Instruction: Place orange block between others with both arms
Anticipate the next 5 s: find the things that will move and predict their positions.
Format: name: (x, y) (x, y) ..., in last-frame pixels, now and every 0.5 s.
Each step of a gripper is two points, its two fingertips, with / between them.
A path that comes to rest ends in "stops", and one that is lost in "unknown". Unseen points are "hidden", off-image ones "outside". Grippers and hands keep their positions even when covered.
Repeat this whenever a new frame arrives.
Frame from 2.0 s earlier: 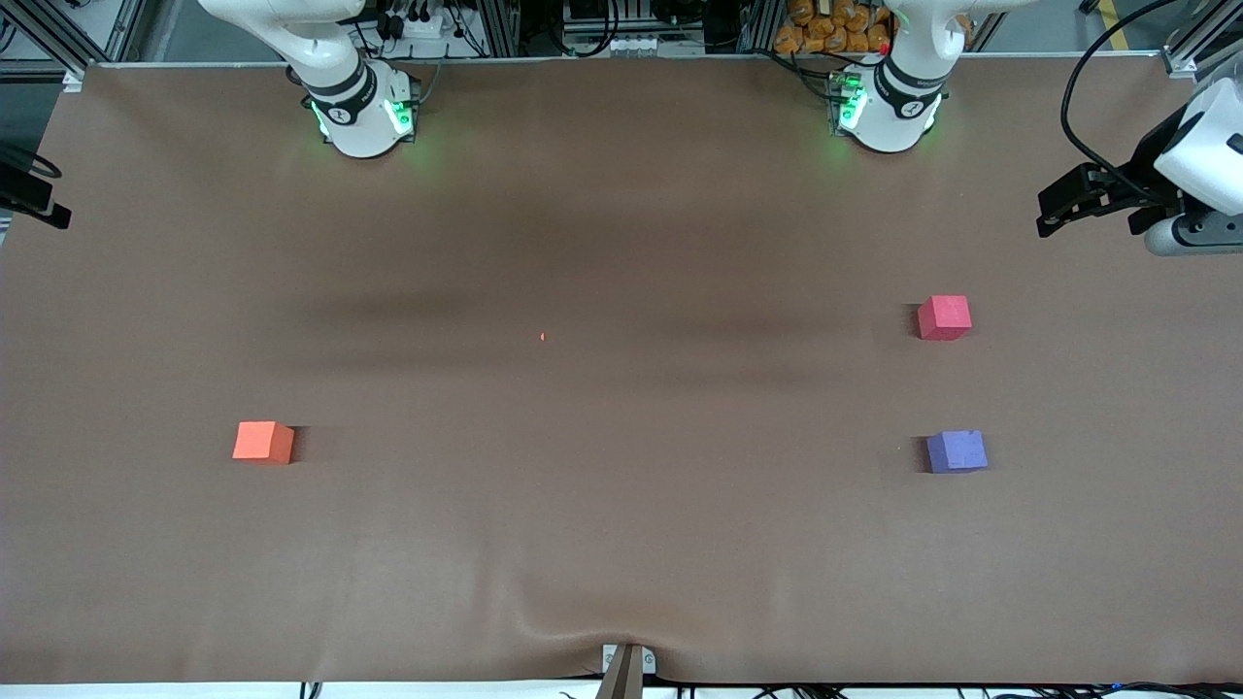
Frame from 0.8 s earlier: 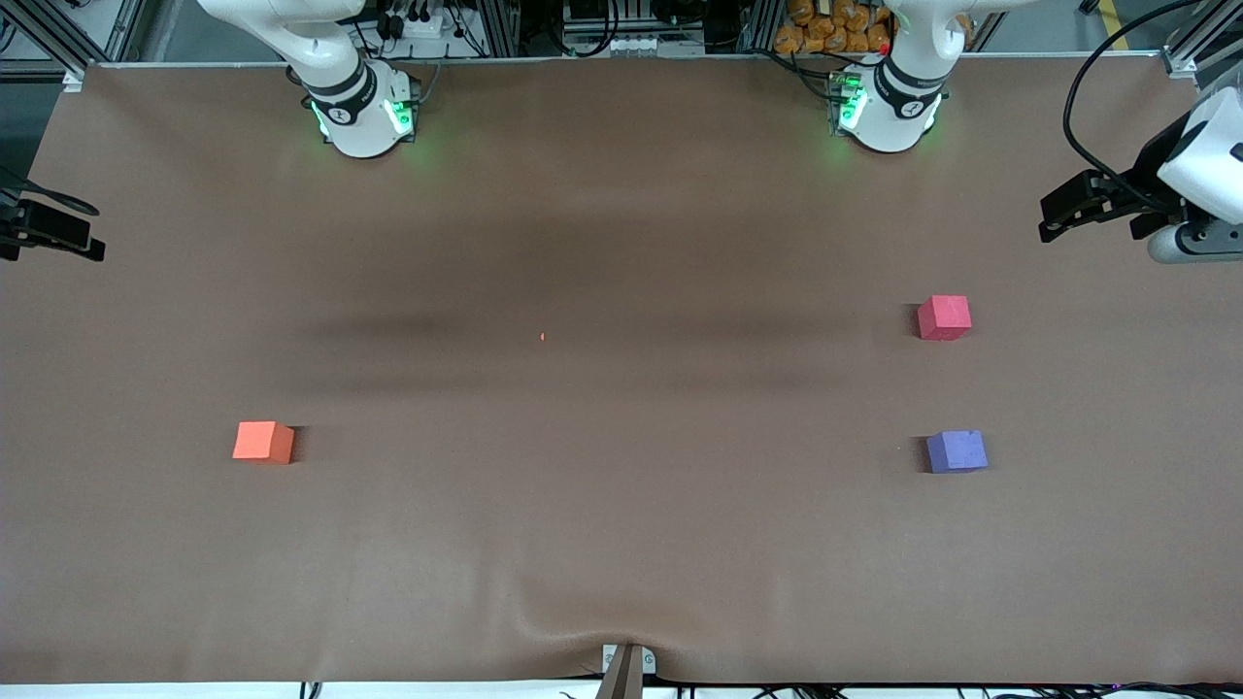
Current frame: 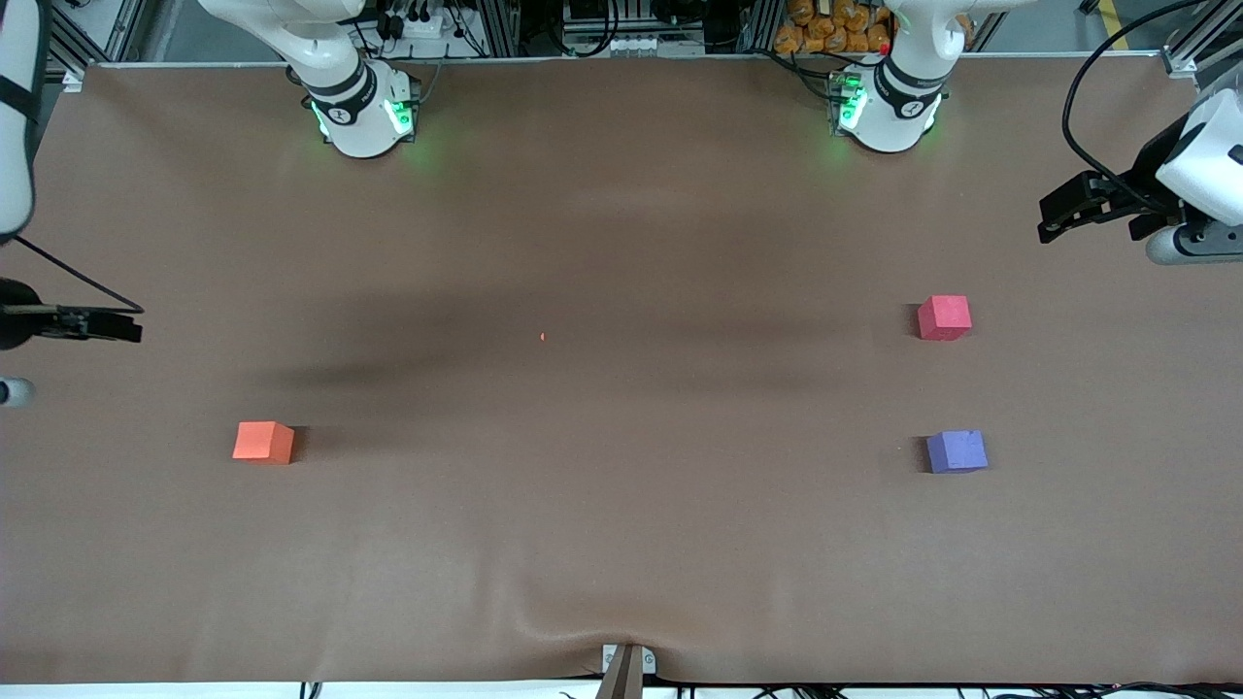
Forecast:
orange block: (264, 443) (264, 443) (264, 443) (264, 443) (264, 443) (264, 443) (270, 443) (348, 436) (477, 405) (574, 357) (606, 343)
robot's left gripper: (1044, 236)/(1127, 232) (1044, 236)/(1127, 232) (1044, 236)/(1127, 232) (1044, 236)/(1127, 232) (1043, 236)/(1126, 232) (1059, 234)/(1143, 228) (1056, 233)/(1139, 229) (1055, 231)/(1138, 225) (1059, 230)/(1142, 225) (1057, 235)/(1141, 230) (1050, 270)/(1132, 265)
robot's right gripper: (64, 330)/(136, 334) (70, 375)/(141, 378) (111, 417)/(178, 419) (181, 458)/(241, 458) (215, 455)/(270, 455) (233, 444)/(284, 445) (250, 442)/(280, 443) (321, 442)/(351, 436) (459, 408)/(488, 400) (558, 350)/(588, 346) (587, 339)/(616, 337)

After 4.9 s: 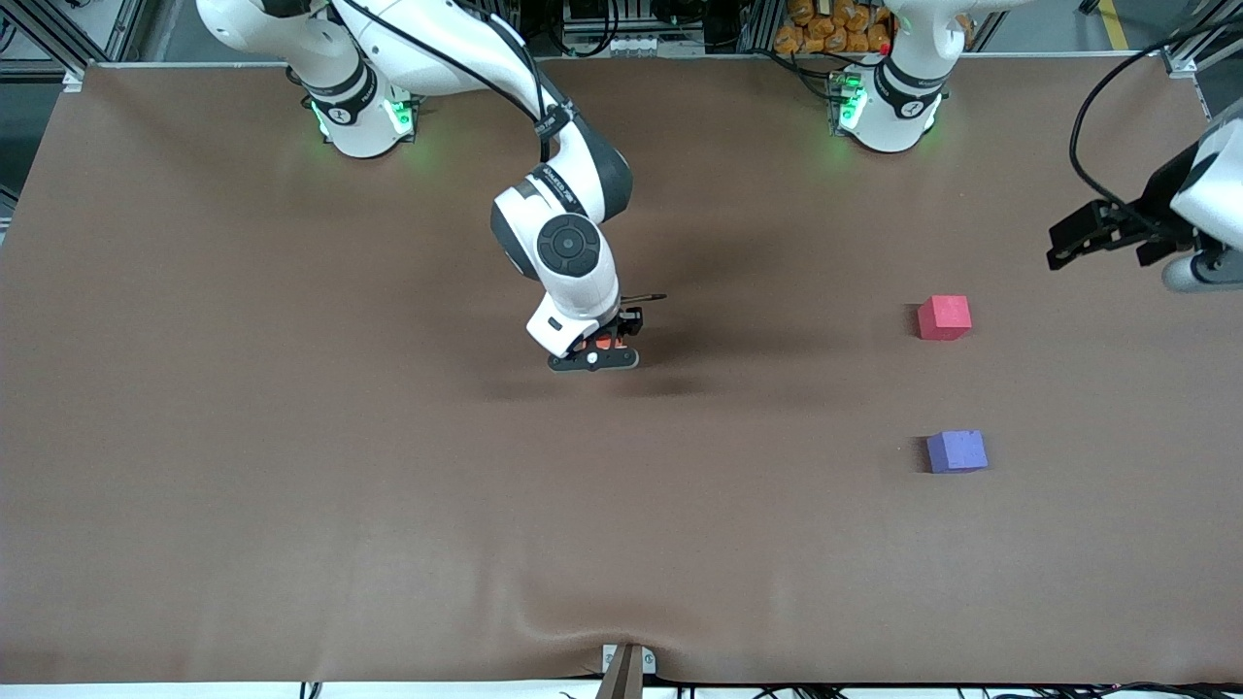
robot's left gripper: (1053, 263)/(1135, 258) (1010, 309)/(1089, 307) (928, 343)/(1003, 350) (840, 362)/(909, 367) (755, 374)/(819, 378) (647, 374)/(706, 377) (587, 361)/(641, 364) (579, 353)/(632, 355) stops
robot's right gripper: (587, 339)/(616, 336) (594, 344)/(623, 344) (599, 352)/(627, 352) (585, 355)/(636, 354) (544, 366)/(599, 368) (461, 392)/(519, 392) (386, 417)/(447, 418) (269, 428)/(335, 431) (190, 407)/(255, 417) stops

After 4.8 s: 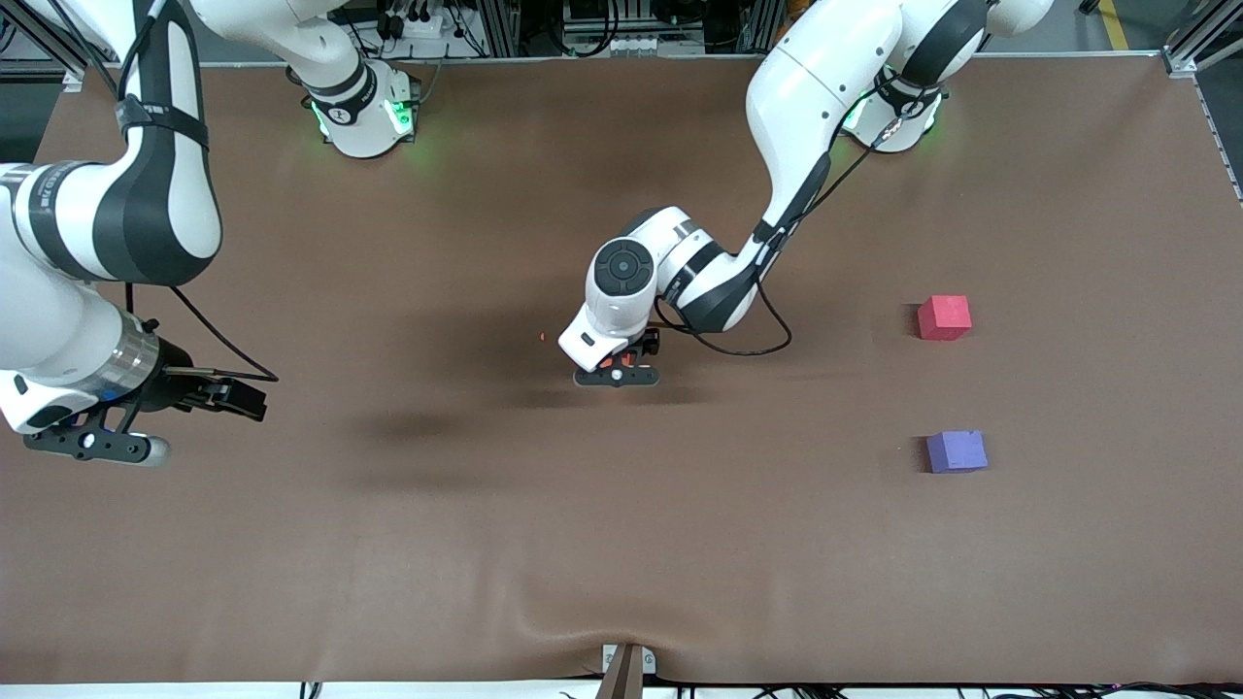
orange block: (610, 361) (615, 364) (693, 374) (830, 390) (940, 403) (946, 399) (952, 392) stops
robot's left gripper: (587, 354)/(632, 353) (593, 357)/(623, 356) (639, 386)/(669, 382) (817, 394)/(851, 391) (930, 398)/(961, 396) (938, 395)/(966, 394) (939, 383)/(967, 381) stops
robot's right gripper: (192, 405)/(258, 414) (198, 404)/(265, 412) (211, 389)/(278, 394) (208, 358)/(278, 359) (154, 300)/(228, 303) (80, 258)/(158, 260) (28, 239)/(109, 240) (4, 220)/(85, 224) (3, 213)/(83, 222) (11, 214)/(91, 223) (19, 213)/(98, 222)

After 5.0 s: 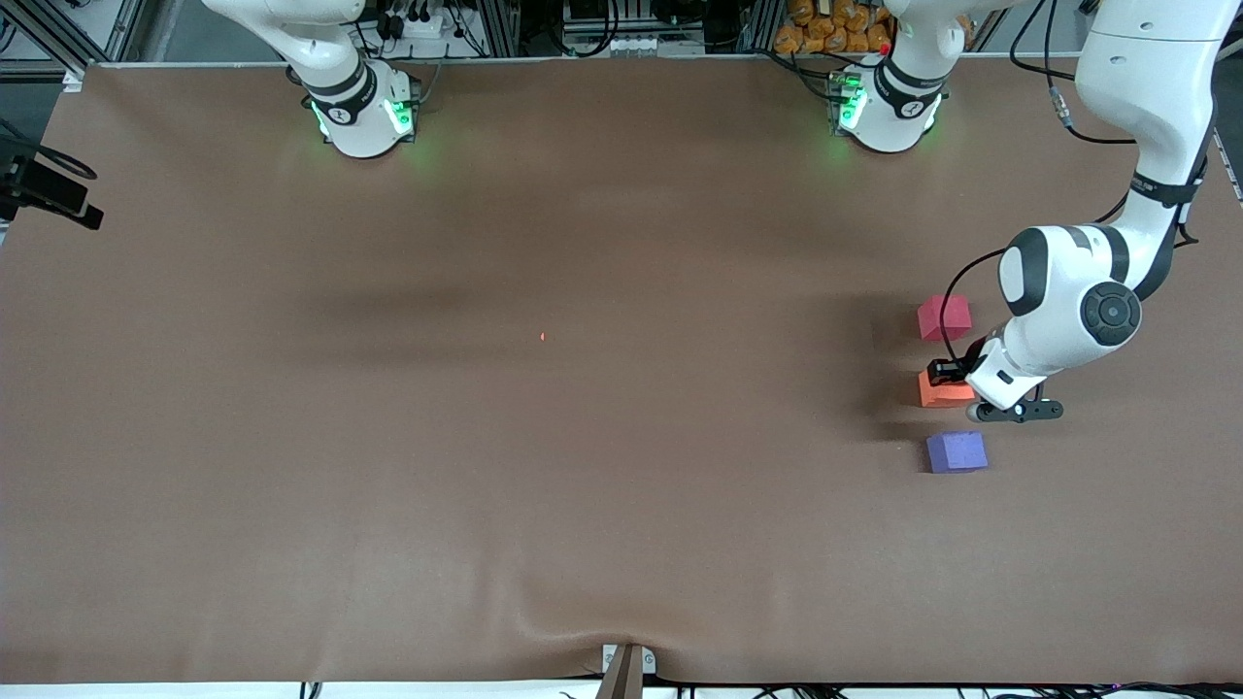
robot's left gripper: (934, 381)/(961, 380) (933, 381)/(959, 379) (933, 381)/(959, 380) (933, 381)/(960, 380) (934, 382)/(961, 380) (935, 382)/(961, 380) (935, 381)/(961, 380) (942, 389)/(991, 385) (991, 391)/(1049, 386) (1081, 371)/(1155, 368) (1079, 294)/(1162, 295)
robot's right gripper: (19, 213)/(98, 222) (13, 212)/(92, 222) (22, 209)/(100, 218) (46, 211)/(125, 216) (43, 211)/(122, 217) (43, 211)/(122, 217) (43, 211)/(122, 217) (44, 212)/(122, 218) (44, 212)/(123, 218) (39, 214)/(117, 221) (22, 213)/(100, 222)

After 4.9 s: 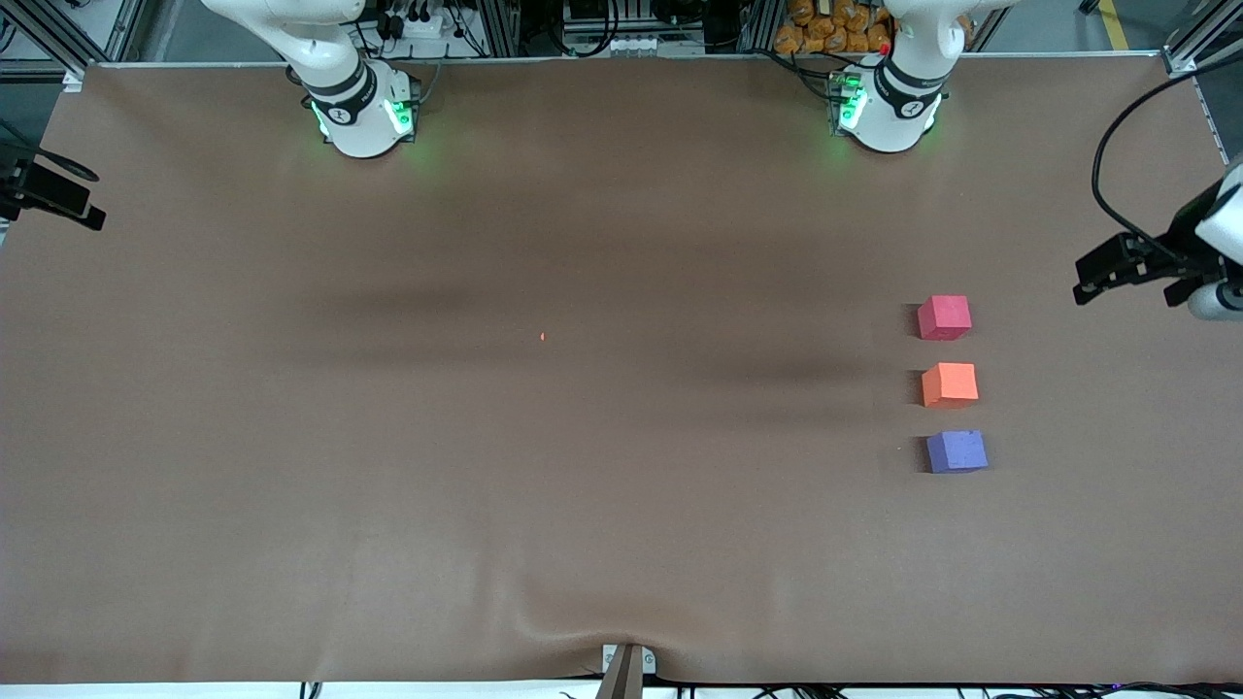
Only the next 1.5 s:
robot's left gripper: (1080, 299)/(1163, 300) (1049, 253)/(1132, 254) (1044, 212)/(1128, 212) (1065, 209)/(1149, 208)

